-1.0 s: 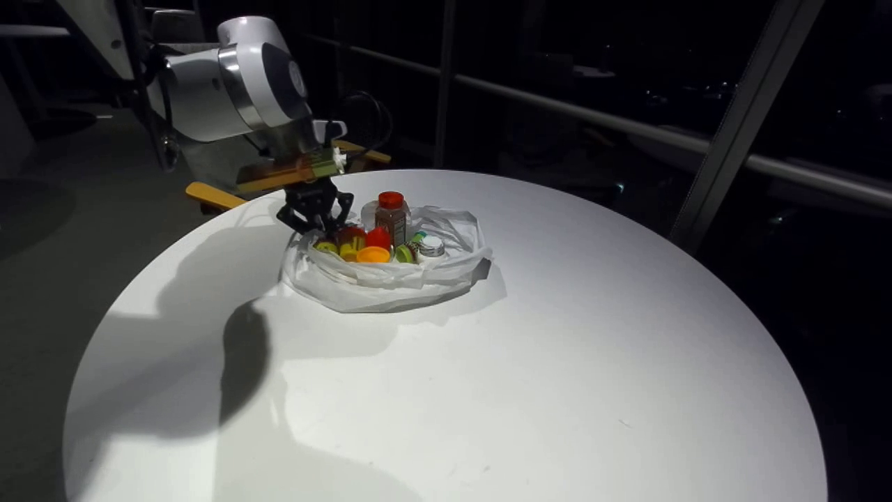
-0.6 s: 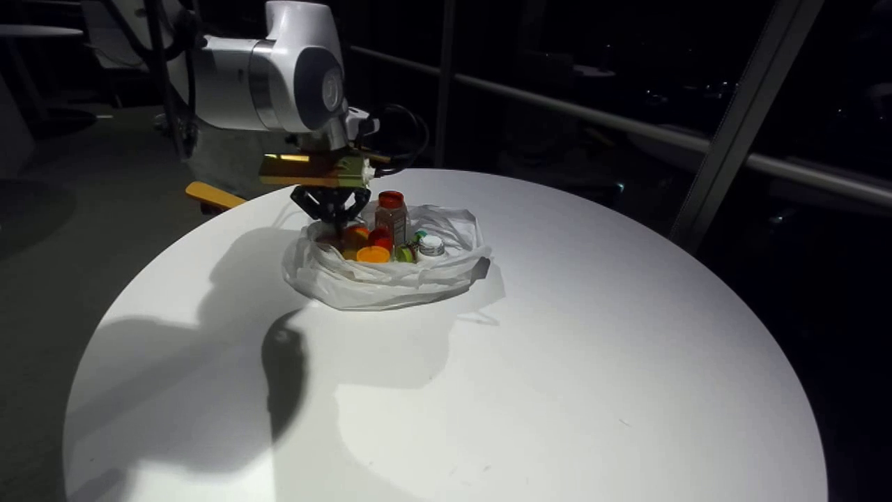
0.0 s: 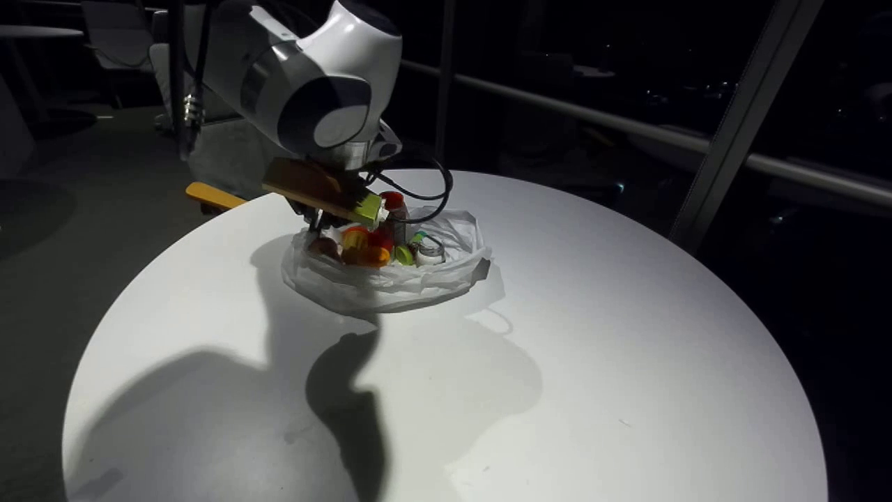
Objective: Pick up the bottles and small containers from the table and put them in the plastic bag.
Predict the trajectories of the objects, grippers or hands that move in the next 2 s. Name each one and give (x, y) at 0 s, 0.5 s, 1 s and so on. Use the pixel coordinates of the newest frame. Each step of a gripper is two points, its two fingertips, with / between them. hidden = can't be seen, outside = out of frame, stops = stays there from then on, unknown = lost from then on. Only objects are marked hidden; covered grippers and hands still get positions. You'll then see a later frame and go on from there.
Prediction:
gripper: (318, 234)/(312, 232) (313, 222)/(309, 220) (282, 177)/(281, 176) (261, 112)/(260, 112) (331, 90)/(330, 90)

